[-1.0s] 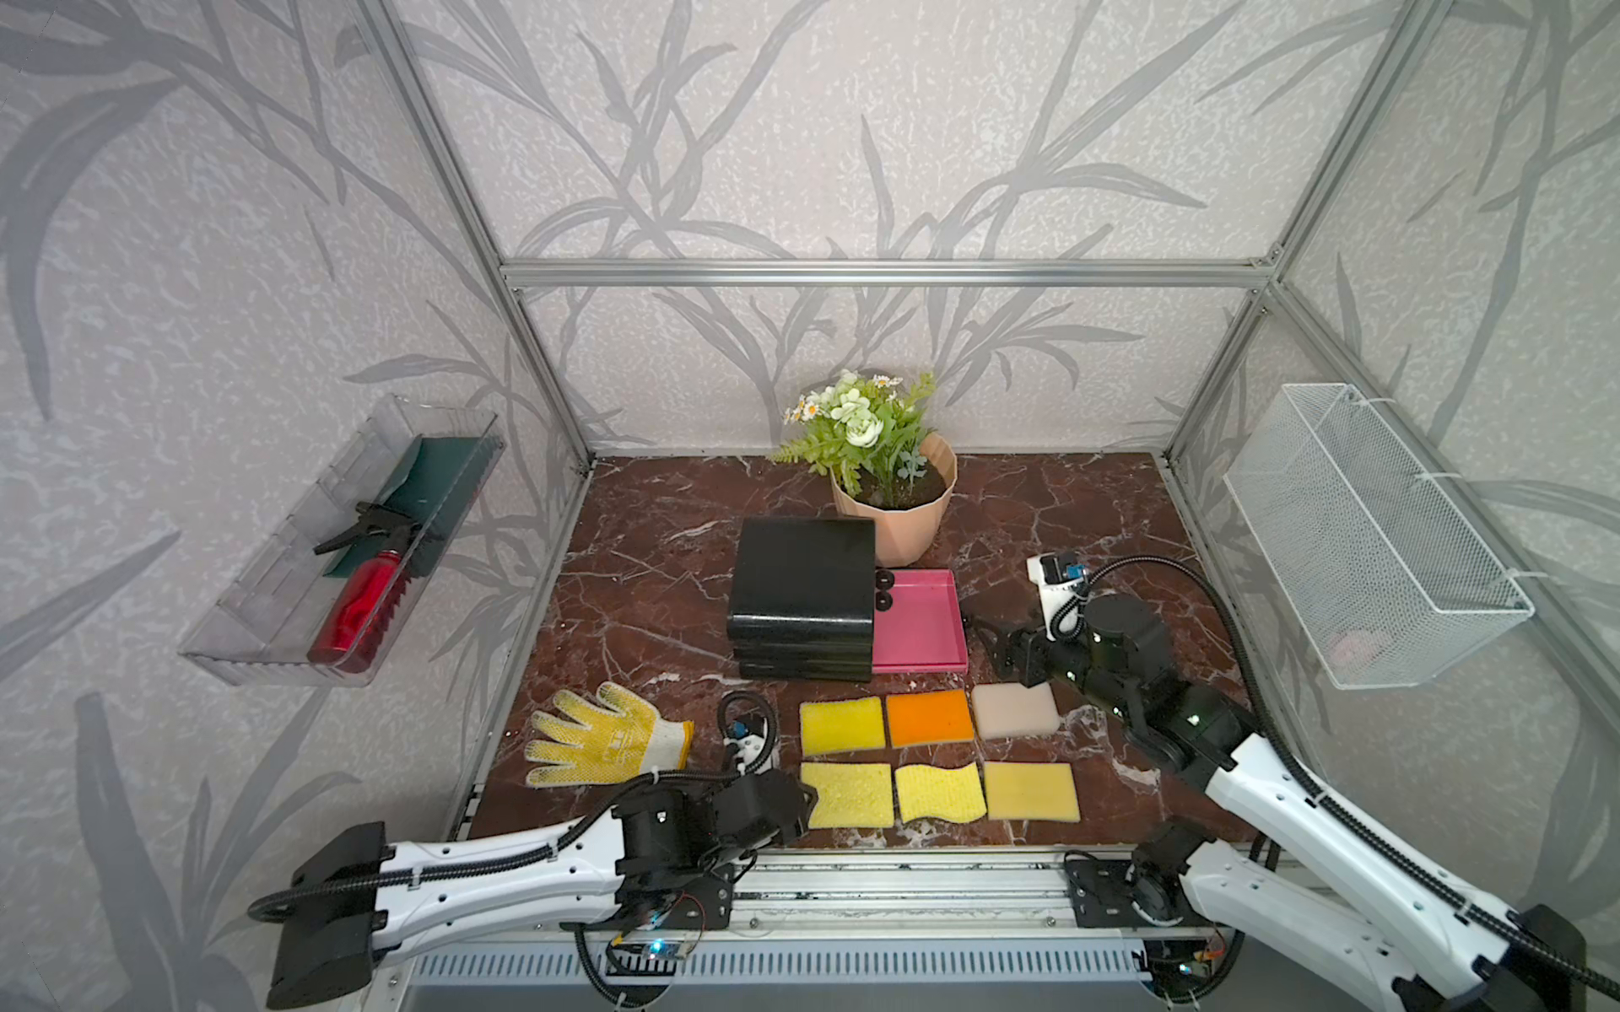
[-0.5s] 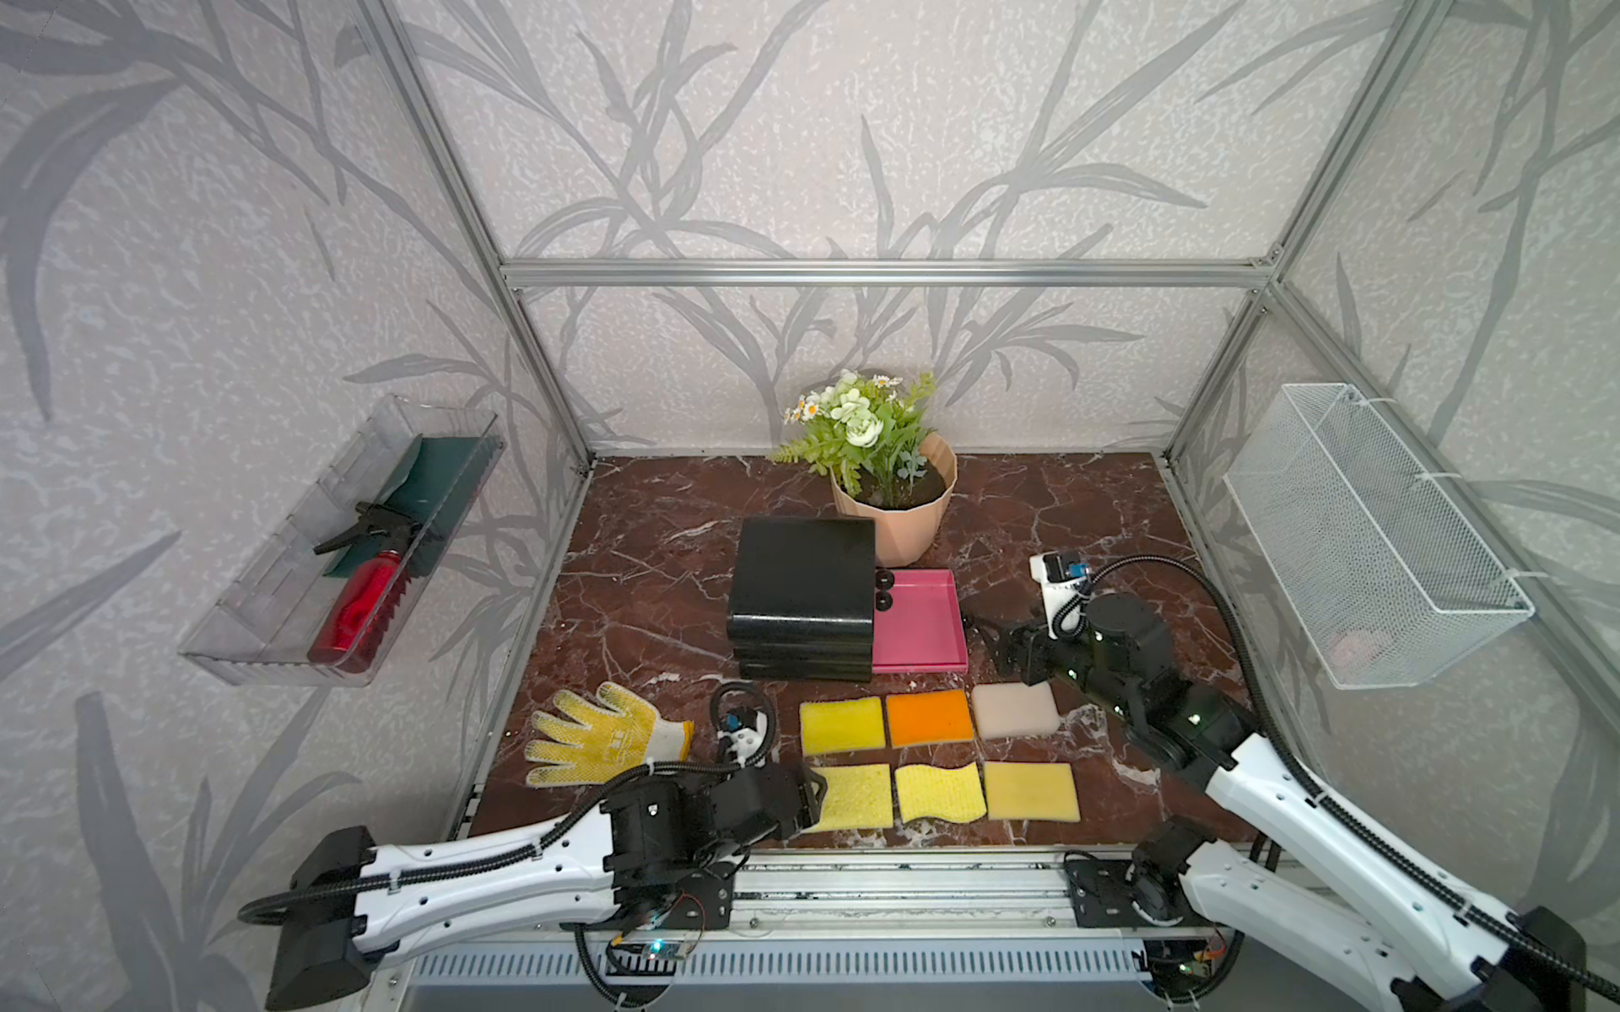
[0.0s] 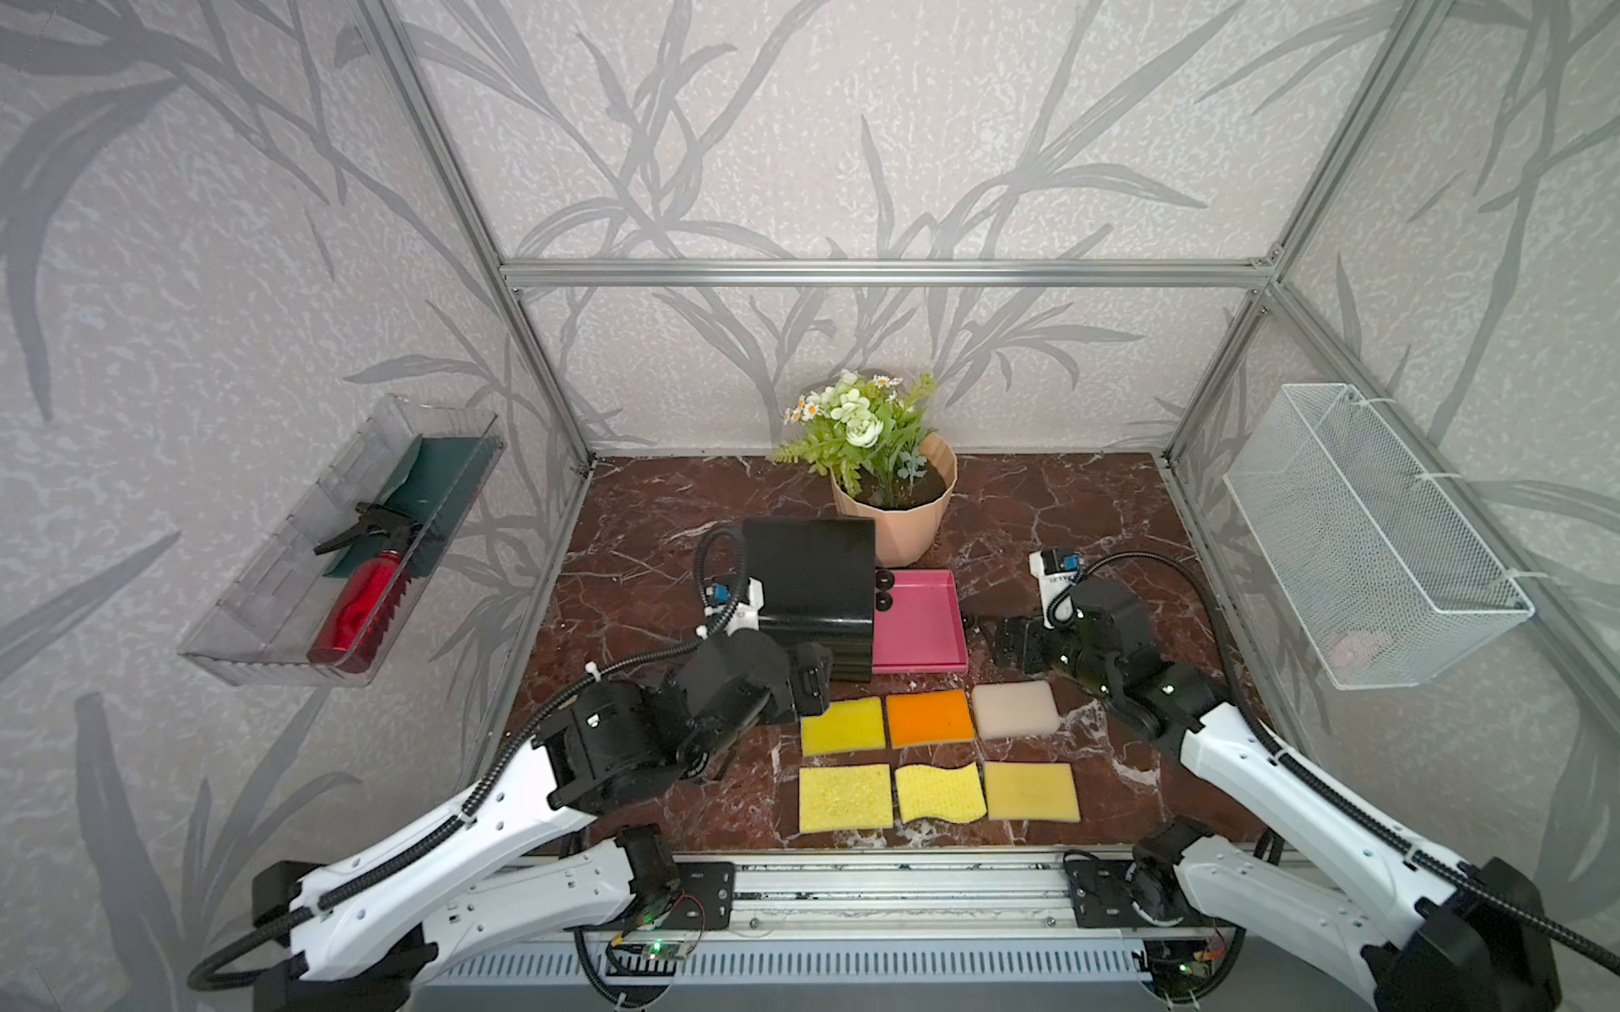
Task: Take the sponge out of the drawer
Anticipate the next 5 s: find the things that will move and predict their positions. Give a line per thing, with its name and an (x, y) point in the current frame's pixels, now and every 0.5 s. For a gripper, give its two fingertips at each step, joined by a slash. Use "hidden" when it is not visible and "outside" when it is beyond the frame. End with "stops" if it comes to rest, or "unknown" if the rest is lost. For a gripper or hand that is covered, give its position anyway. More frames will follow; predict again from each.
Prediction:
black drawer cabinet: (802, 597) (802, 597) (802, 597) (802, 597) (810, 599) (818, 600) (846, 603) (866, 607) stops
robot's left gripper: (761, 663)/(832, 657) (706, 577)/(783, 574) (718, 583)/(780, 570) (738, 588)/(791, 573) (749, 593)/(799, 577) (752, 593)/(801, 577) (786, 606)/(835, 595) (777, 597)/(830, 587) (641, 581)/(708, 566) (616, 609)/(677, 591) (631, 596)/(691, 584)
robot's right gripper: (978, 619)/(1028, 612) (996, 615)/(1051, 618) (986, 644)/(1040, 647) (953, 647)/(1005, 643) (898, 651)/(949, 638) (882, 643)/(933, 630) (915, 633)/(969, 623) (966, 607)/(1023, 608) (1063, 590)/(1127, 603) (1087, 618)/(1153, 632) (1057, 605)/(1120, 605)

